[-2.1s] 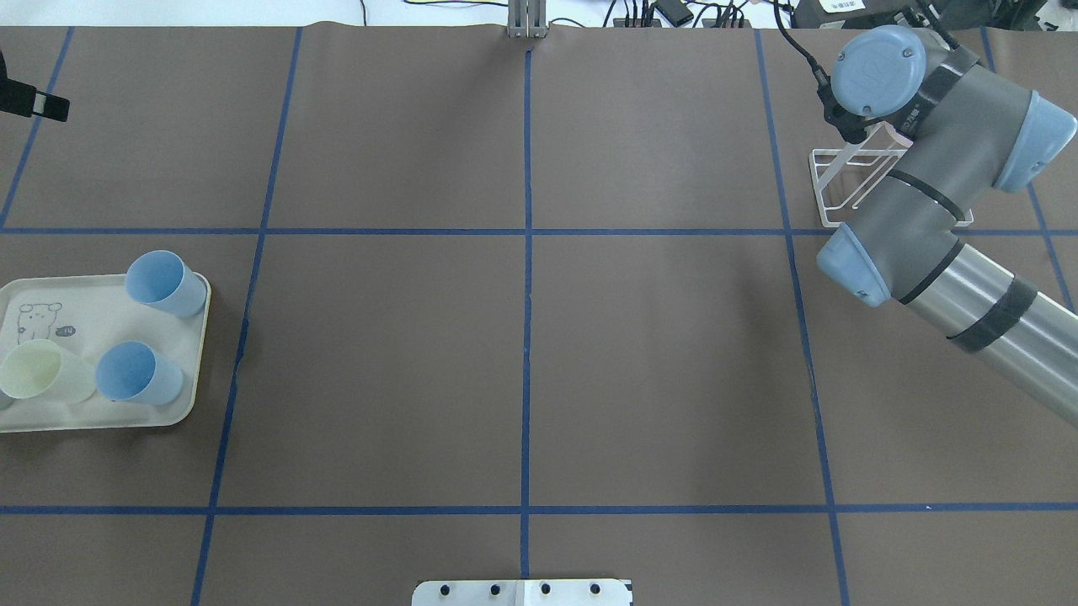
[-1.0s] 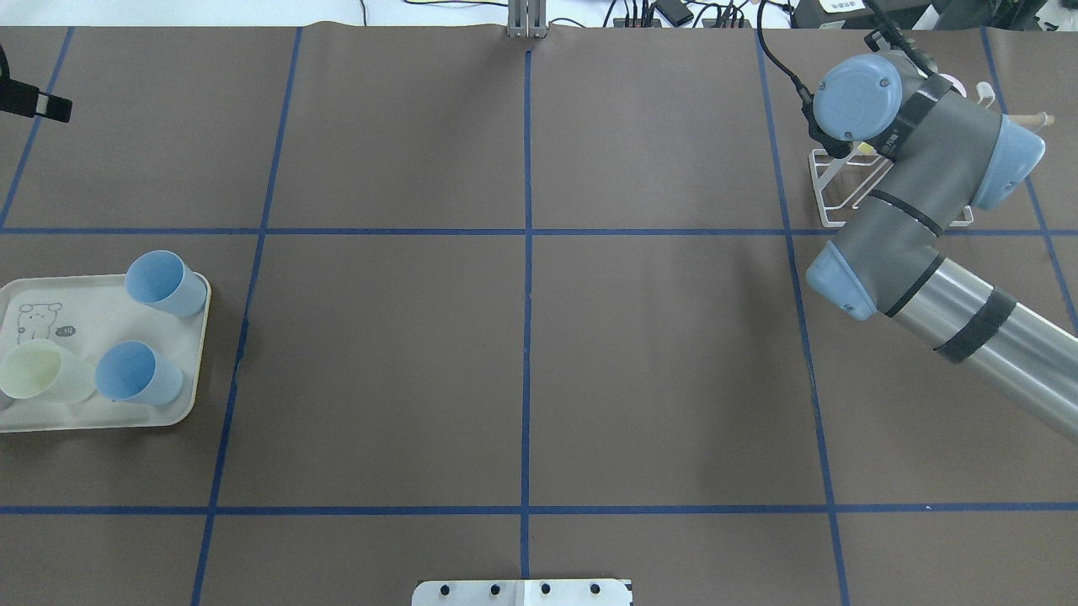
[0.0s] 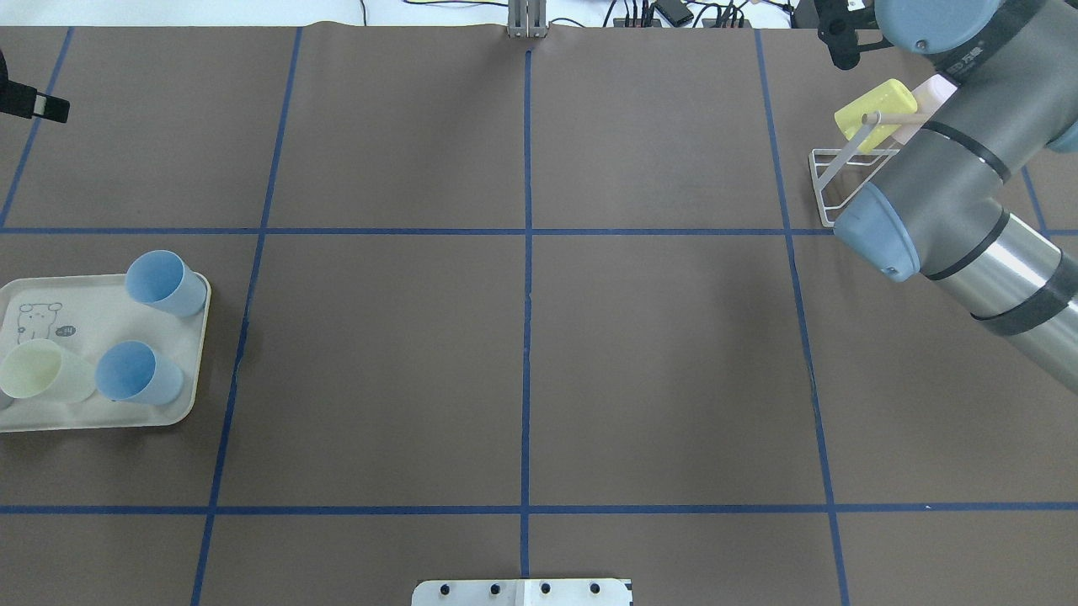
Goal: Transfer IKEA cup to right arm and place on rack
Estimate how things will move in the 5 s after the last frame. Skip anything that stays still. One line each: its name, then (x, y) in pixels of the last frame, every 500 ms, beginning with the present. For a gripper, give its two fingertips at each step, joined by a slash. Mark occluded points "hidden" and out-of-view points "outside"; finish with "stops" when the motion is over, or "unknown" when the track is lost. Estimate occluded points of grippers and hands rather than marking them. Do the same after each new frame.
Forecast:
light blue cup: (165, 283) (165, 283) (165, 283) (165, 283) (165, 283) (165, 283) (156, 267) (146, 248) (186, 198) (248, 160) (391, 214)
robot's left gripper: outside/(60, 112) (4, 99)/(68, 121) (46, 148)/(111, 170) (72, 196)/(133, 217) (101, 238)/(155, 257) (114, 260)/(152, 275) (137, 268)/(138, 268) (119, 240)/(120, 241) (112, 179)/(113, 180) (207, 144)/(208, 144) (343, 203)/(344, 203)
robot's right gripper: (919, 27)/outside (792, 125)/(832, 55) (626, 204)/(684, 161) (565, 243)/(625, 206) (561, 250)/(621, 213) (564, 252)/(623, 215) (562, 253)/(622, 216) (546, 250)/(605, 211) (506, 278)/(558, 231) (486, 311)/(524, 247) (481, 313)/(512, 240)

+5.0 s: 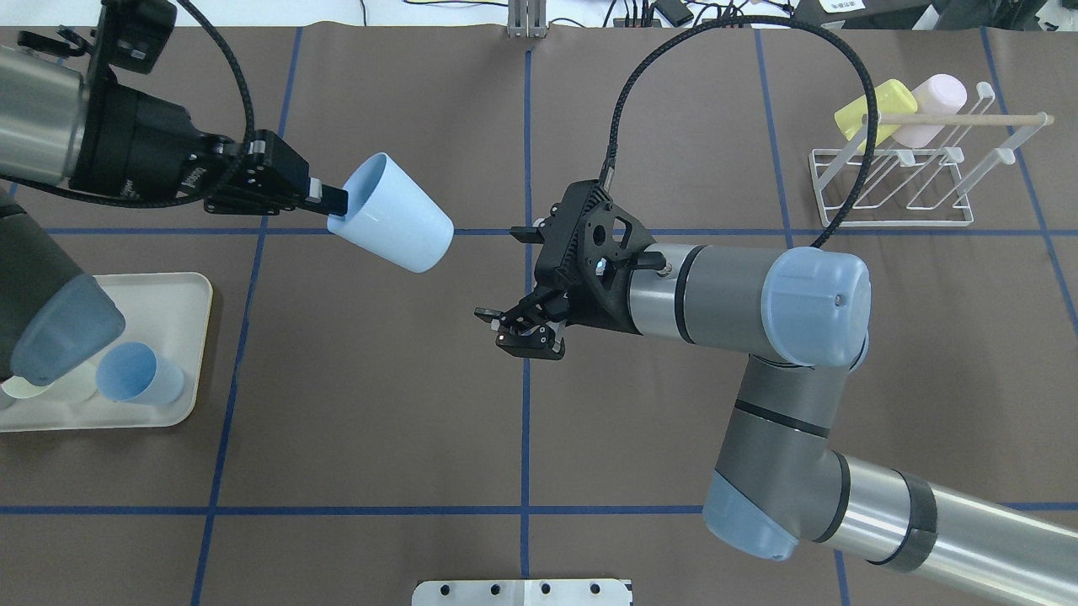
light blue cup: (391, 214) (425, 241) (450, 261) (458, 264) (460, 267) (460, 269) (461, 269) (466, 269) (482, 249) (560, 172) (691, 90)
robot's left gripper: (342, 202)/(343, 202) (398, 244)/(399, 244) (408, 252)/(409, 252) (415, 254)/(416, 253) (417, 259)/(418, 259) (415, 259)/(416, 259) (419, 264)/(420, 264) (420, 267)/(422, 266) (389, 259)/(428, 245) (320, 219)/(370, 209) (178, 139)/(237, 152)
robot's right gripper: (481, 313)/(512, 240) (474, 317)/(505, 239) (470, 319)/(501, 241) (465, 325)/(496, 246) (465, 326)/(496, 248) (463, 322)/(491, 253) (462, 322)/(489, 253) (466, 320)/(489, 264) (477, 306)/(501, 252) (584, 197)/(609, 147) (765, 100)/(778, 40)

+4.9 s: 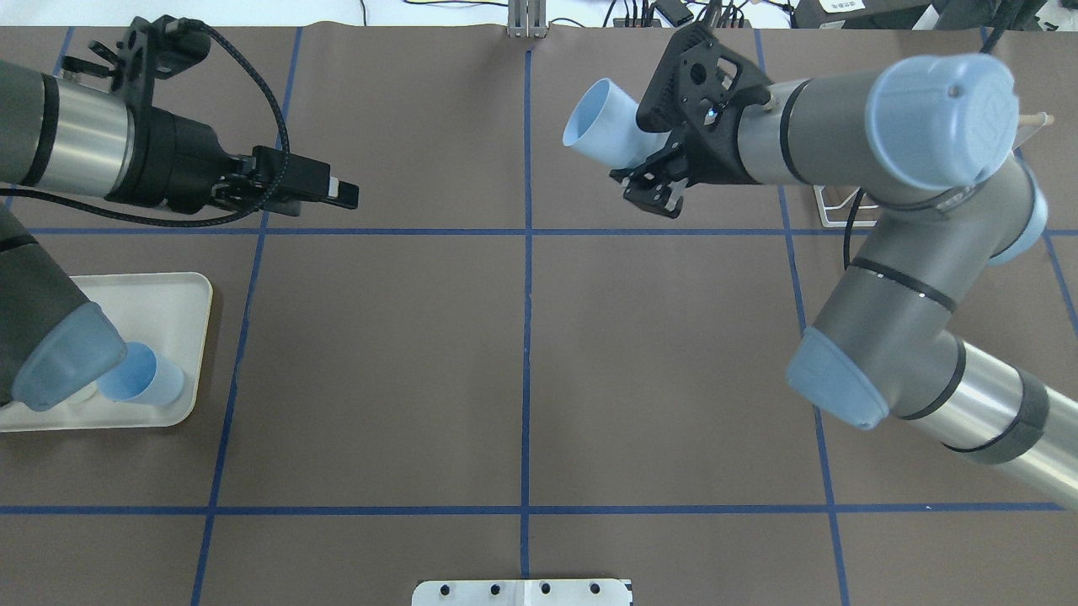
light blue cup: (610, 126) (842, 24) hidden hidden hidden hidden hidden hidden hidden hidden hidden
robot's left gripper: (229, 159)/(287, 165) (86, 109)/(147, 133) (64, 106)/(126, 132) (62, 107)/(124, 133) stops
robot's right gripper: (707, 127)/(726, 71) (902, 42)/outside outside outside (1075, 14)/outside (1068, 37)/(1029, 4) (1068, 54)/(1029, 24) (1067, 64)/(1028, 34) (1065, 65)/(1026, 36) stops

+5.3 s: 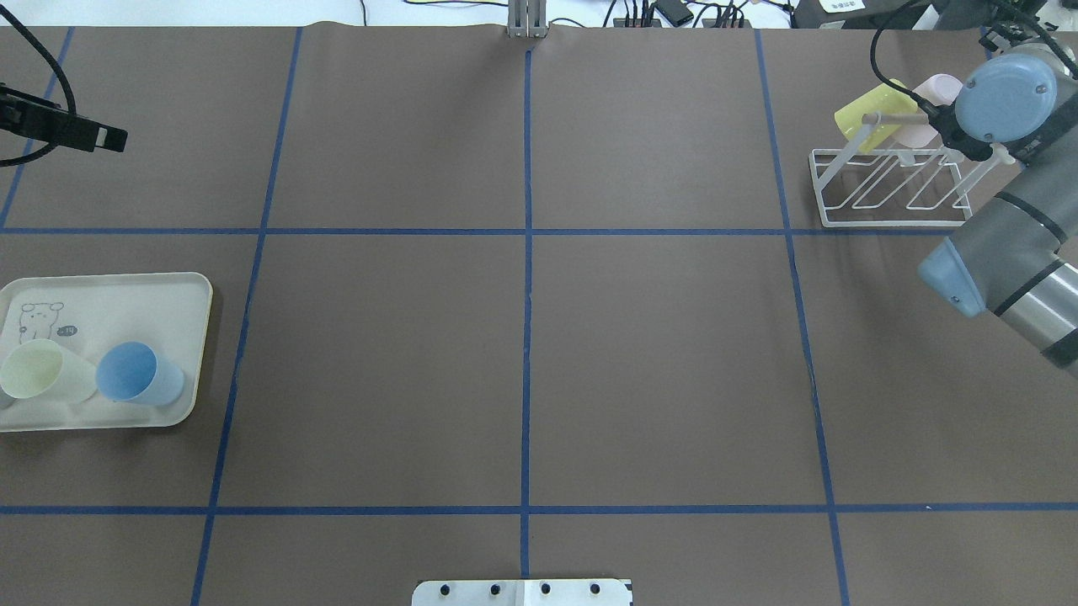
robot's left gripper: (59, 114)/(120, 140) (59, 114)/(120, 140) (59, 115)/(121, 141) (61, 118)/(122, 144) (61, 118)/(121, 143) (55, 113)/(116, 139) (45, 108)/(107, 133) outside/(57, 148) outside/(16, 190) outside outside
robot's right gripper: (1061, 74)/(1022, 45) (1051, 81)/(1013, 52) (1053, 84)/(1015, 55) (1054, 84)/(1015, 54) (1056, 84)/(1003, 43) (1046, 45)/outside (1002, 29)/outside (890, 97)/(922, 19) (768, 163)/(818, 107) (725, 192)/(775, 140) (721, 195)/(771, 142)

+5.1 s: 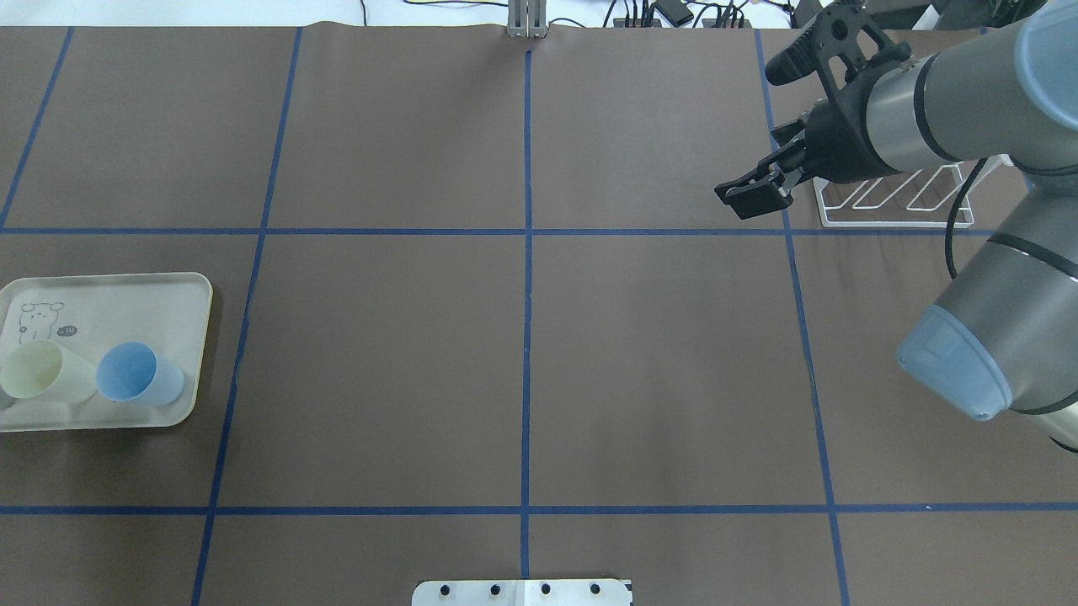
grey cup: (0, 394) (0, 394) (0, 390) (0, 379) hidden hidden hidden (92, 80) (255, 110) (400, 140) (448, 173)
robot's left gripper: outside outside outside outside outside outside outside (23, 64)/(23, 63) (205, 105)/(205, 105) (358, 145)/(358, 144) (406, 181)/(406, 180)
robot's right gripper: (721, 195)/(771, 142) (721, 195)/(771, 142) (721, 194)/(771, 141) (721, 194)/(771, 141) (716, 194)/(766, 140) (668, 207)/(709, 149) (612, 237)/(647, 172) (529, 255)/(568, 185) (491, 278)/(531, 207) (480, 287)/(520, 214) (466, 289)/(507, 214)

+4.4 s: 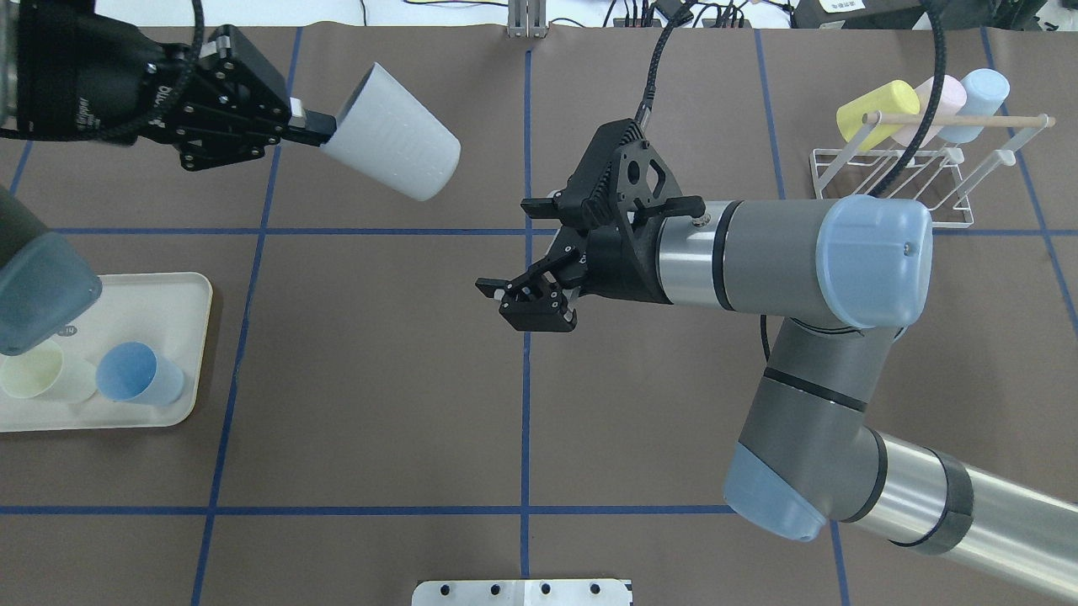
grey cup: (392, 135) (441, 168) (464, 191) (469, 208) (477, 217) (473, 220) (487, 206) (551, 160) (710, 106) hidden hidden
robot's left gripper: (342, 137)/(342, 136) (402, 176)/(403, 175) (412, 201)/(413, 200) (420, 212)/(420, 211) (423, 217)/(423, 217) (422, 219)/(423, 218) (397, 214)/(421, 190) (271, 159)/(329, 135) (126, 106)/(192, 108) (88, 96)/(155, 103) (88, 97)/(155, 104)
robot's right gripper: (482, 286)/(522, 213) (467, 289)/(507, 214) (465, 289)/(505, 213) (465, 289)/(505, 214) (465, 289)/(504, 214) (466, 276)/(494, 223) (473, 266)/(502, 213) (538, 214)/(565, 163) (693, 149)/(709, 92) (911, 119)/(906, 59) (1061, 101)/(1033, 51)

